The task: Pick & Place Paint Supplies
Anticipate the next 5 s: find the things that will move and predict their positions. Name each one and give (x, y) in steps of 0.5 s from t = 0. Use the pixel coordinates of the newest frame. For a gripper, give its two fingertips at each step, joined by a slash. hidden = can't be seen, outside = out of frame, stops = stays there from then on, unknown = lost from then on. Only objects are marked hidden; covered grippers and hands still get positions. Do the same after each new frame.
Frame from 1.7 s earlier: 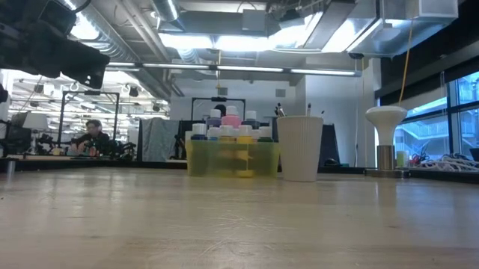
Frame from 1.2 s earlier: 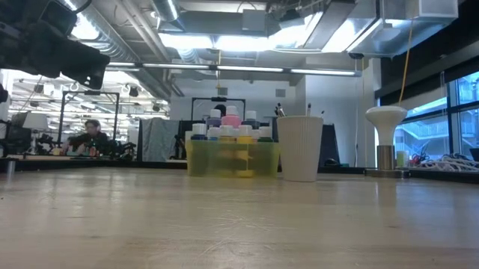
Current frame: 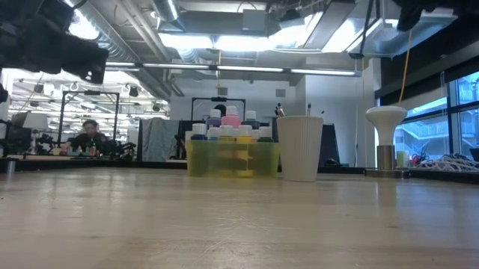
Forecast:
dark-handled paintbrush: (368, 15) (351, 37) (333, 59) (315, 81) (314, 92) (314, 130) (314, 139) stops
robot's right gripper: outside (353, 9)/(353, 9) (330, 25)/(330, 25) (318, 42)/(318, 42) (316, 49)/(316, 49) (315, 54)/(314, 61) (317, 17)/(313, 31) outside (379, 27)/(379, 28) (380, 50)/(380, 50) (369, 62)/(369, 62)

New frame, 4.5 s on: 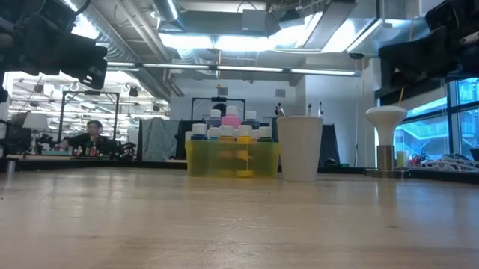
robot's right gripper: (380, 50)/(380, 50) (369, 62)/(369, 62) (364, 74)/(364, 74) (365, 92)/(365, 92) (367, 102)/(367, 102) (367, 102)/(367, 102) (370, 95)/(370, 95) (391, 56)/(391, 56) stops

